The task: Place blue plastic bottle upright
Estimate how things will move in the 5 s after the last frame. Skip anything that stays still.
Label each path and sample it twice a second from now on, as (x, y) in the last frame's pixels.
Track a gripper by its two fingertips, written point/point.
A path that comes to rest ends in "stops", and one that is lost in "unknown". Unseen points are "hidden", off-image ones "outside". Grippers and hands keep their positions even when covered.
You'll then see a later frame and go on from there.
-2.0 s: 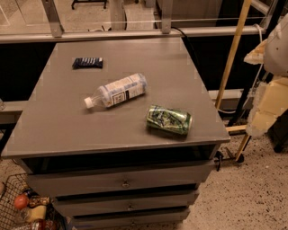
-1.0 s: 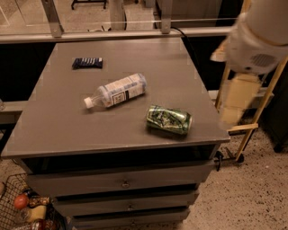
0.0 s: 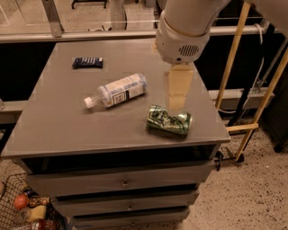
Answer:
clear plastic bottle with blue and white label: (118, 92) (118, 92) (118, 92) (118, 92) (118, 92) (118, 92) (118, 92) (117, 92) (112, 91) (107, 77) (102, 69)
robot gripper: (174, 114)/(158, 53) (160, 106)/(142, 51) (141, 94)/(124, 51) (135, 96)/(118, 57) (131, 101)/(115, 67) (127, 106)/(111, 73) (124, 108)/(110, 79) (119, 103)/(111, 87) (115, 102)/(108, 86) (112, 88)/(106, 72) (107, 80)/(103, 63)

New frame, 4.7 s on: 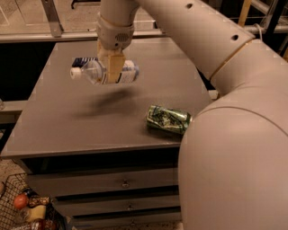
clear plastic bottle with blue and white label: (106, 72) (100, 68) (98, 66) (97, 66) (96, 66) (103, 62) (109, 57) (108, 58) (109, 60) (112, 62) (117, 66)
robot gripper: (112, 82)/(106, 66) (105, 78)/(101, 62) (101, 77)/(99, 61) (98, 78)/(98, 61) (96, 78)/(98, 62) (100, 74)/(103, 57) (103, 70)/(108, 53) (101, 71)/(106, 54) (101, 70)/(107, 54) (104, 71)/(109, 55) (109, 73)/(114, 58)

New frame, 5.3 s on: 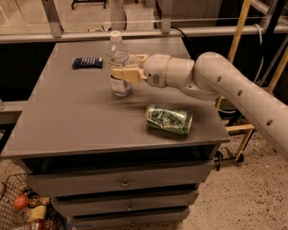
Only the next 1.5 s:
robot gripper: (112, 73)/(117, 59) (110, 74)/(115, 59) (108, 74)/(114, 59) (105, 78)/(114, 54)

